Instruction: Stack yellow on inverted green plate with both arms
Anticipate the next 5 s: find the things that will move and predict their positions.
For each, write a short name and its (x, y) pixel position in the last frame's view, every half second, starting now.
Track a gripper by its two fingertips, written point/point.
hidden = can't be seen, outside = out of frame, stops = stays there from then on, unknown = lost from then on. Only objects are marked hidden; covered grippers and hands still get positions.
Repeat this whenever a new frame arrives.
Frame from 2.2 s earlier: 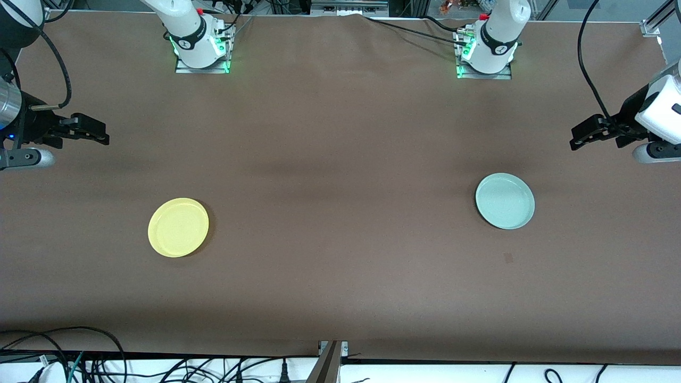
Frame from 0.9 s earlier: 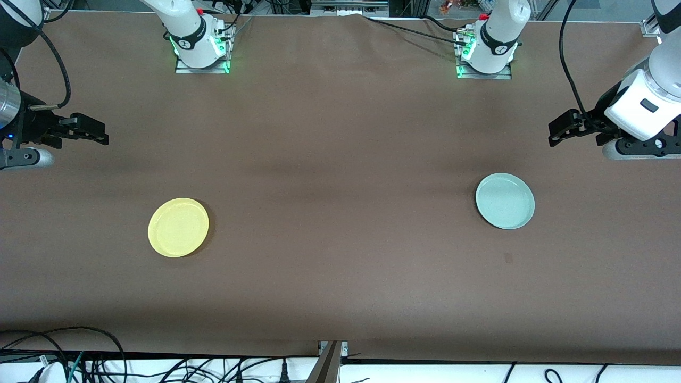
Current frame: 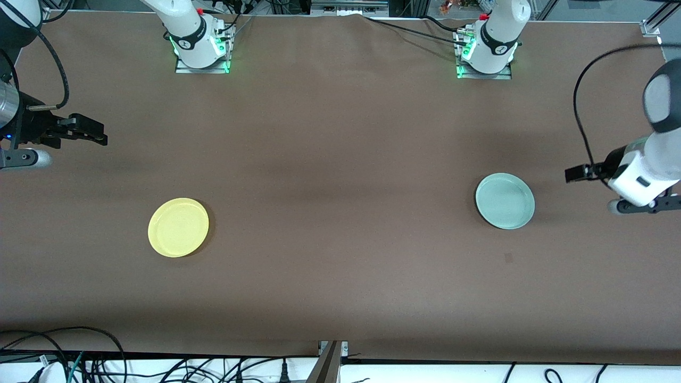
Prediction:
green plate: (504, 201) (504, 201) (505, 201) (506, 200) (506, 200) (506, 199) (504, 198) (494, 196) (484, 193) (472, 192) (427, 198)
robot's left gripper: (568, 178)/(606, 174) (539, 198)/(569, 194) (528, 197)/(555, 193) (527, 195)/(549, 192) (529, 194)/(543, 192) (526, 194)/(532, 194) (529, 196)/(530, 195) (533, 195)/(534, 195) (533, 190)/(534, 190) (495, 186)/(496, 185) (434, 188)/(435, 187)
robot's right gripper: (61, 144)/(104, 141) (60, 144)/(103, 141) (60, 144)/(103, 141) (60, 144)/(103, 141) (59, 144)/(102, 141) (58, 144)/(101, 142) (58, 144)/(101, 142) (58, 144)/(101, 142) (57, 144)/(100, 142) (63, 153)/(104, 152) (104, 200)/(140, 199)

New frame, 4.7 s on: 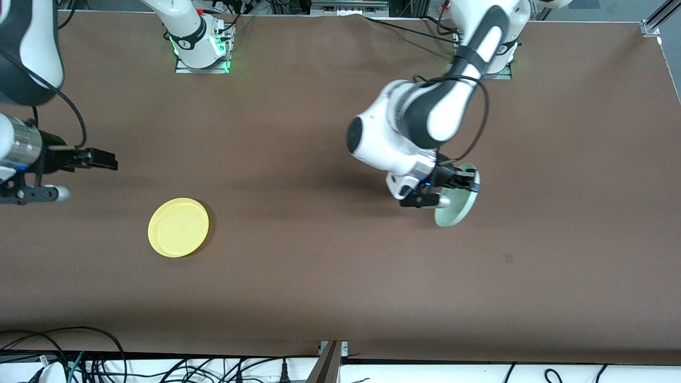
green plate: (456, 196) (409, 200) (396, 206) (382, 201) (368, 195) (354, 190) (353, 193) (352, 196) (352, 196) (352, 196) hidden
yellow plate: (178, 228) (178, 228) (178, 228) (178, 228) (178, 228) (178, 228) (179, 231) (186, 234) (223, 228) (302, 209) (350, 197)
robot's left gripper: (474, 188)/(475, 188) (415, 188)/(416, 188) (401, 192)/(401, 191) (385, 185)/(385, 185) (373, 183)/(379, 176) (337, 176)/(357, 164) (300, 179)/(327, 171) (309, 202)/(333, 185) (367, 233)/(387, 206) (462, 212)/(494, 193) (535, 174)/(576, 165)
robot's right gripper: (75, 168)/(114, 167) (118, 218)/(151, 217) (125, 230)/(153, 231) (132, 227)/(158, 228) (141, 223)/(166, 223) (149, 223)/(162, 223) (155, 224)/(155, 224) (152, 233)/(153, 233) (187, 230)/(187, 230) (276, 204)/(277, 204) (322, 191)/(323, 191)

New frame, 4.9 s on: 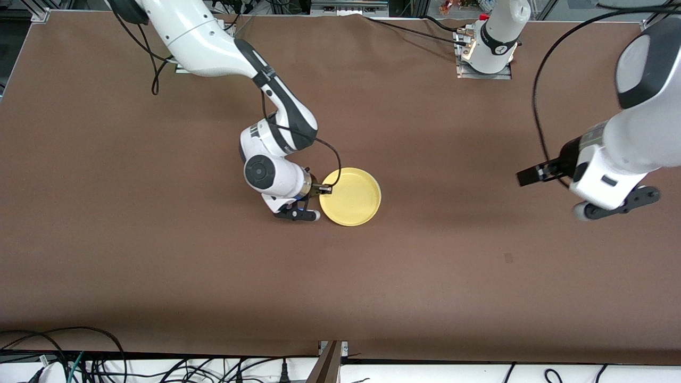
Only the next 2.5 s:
robot's left gripper: (522, 180)/(561, 169) (561, 167)/(600, 162) stops
robot's right gripper: (321, 191)/(321, 191) (317, 194)/(325, 195) (224, 213)/(252, 214) (134, 194)/(169, 193) (66, 156)/(106, 156) (45, 132)/(89, 132)

